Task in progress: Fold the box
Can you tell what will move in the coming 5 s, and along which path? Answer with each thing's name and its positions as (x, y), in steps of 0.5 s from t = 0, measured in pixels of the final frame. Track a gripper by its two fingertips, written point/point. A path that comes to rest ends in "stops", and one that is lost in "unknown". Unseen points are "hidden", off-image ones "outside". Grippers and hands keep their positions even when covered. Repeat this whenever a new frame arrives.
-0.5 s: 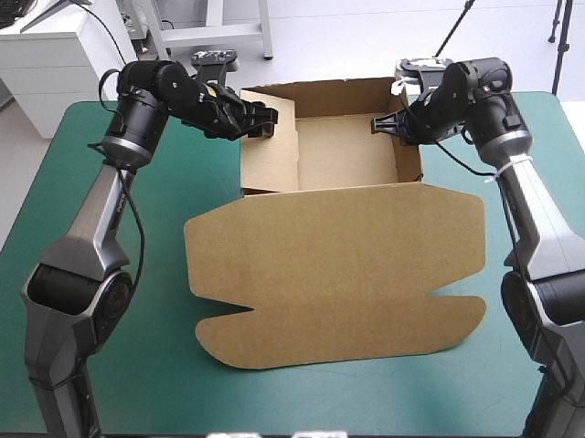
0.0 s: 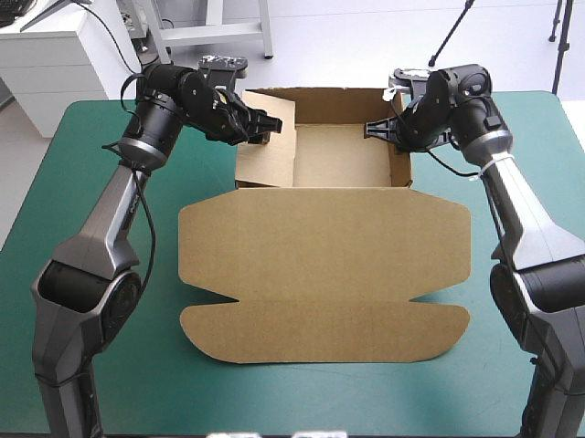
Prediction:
brown cardboard box: (324, 230) (323, 237) (323, 244) (323, 249) stops
left gripper: (266, 141)/(250, 143) (262, 152)/(249, 155) (258, 163)/(248, 166) (258, 170)/(248, 172) (265, 170)/(250, 170) (271, 170)/(252, 168) (272, 147)/(255, 152) (241, 155)/(225, 146) (171, 236)/(163, 208) (130, 339)/(131, 294) (126, 361)/(129, 315)
right gripper: (392, 146)/(401, 151) (390, 155)/(399, 160) (387, 164)/(396, 169) (384, 171)/(396, 175) (380, 173)/(398, 175) (377, 176)/(400, 176) (379, 161)/(402, 158) (381, 146)/(401, 141) (384, 141)/(402, 136) (374, 168)/(402, 165) (383, 177)/(393, 177)

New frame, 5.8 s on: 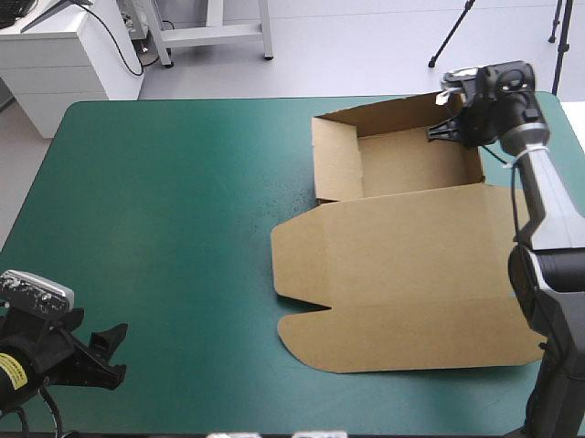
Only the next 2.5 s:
brown cardboard box: (410, 236) (471, 237) (479, 246) (486, 254) (491, 261) (491, 261)
left gripper: (125, 369)/(127, 325) (125, 369)/(127, 325) (124, 371)/(125, 325) (122, 373)/(124, 326) (119, 375)/(121, 326) (113, 378)/(115, 325)
right gripper: (463, 145)/(473, 148) (558, 163)/(567, 165) (559, 169)/(574, 172) (559, 175)/(580, 179) (547, 176)/(567, 173) (492, 159)/(488, 121)

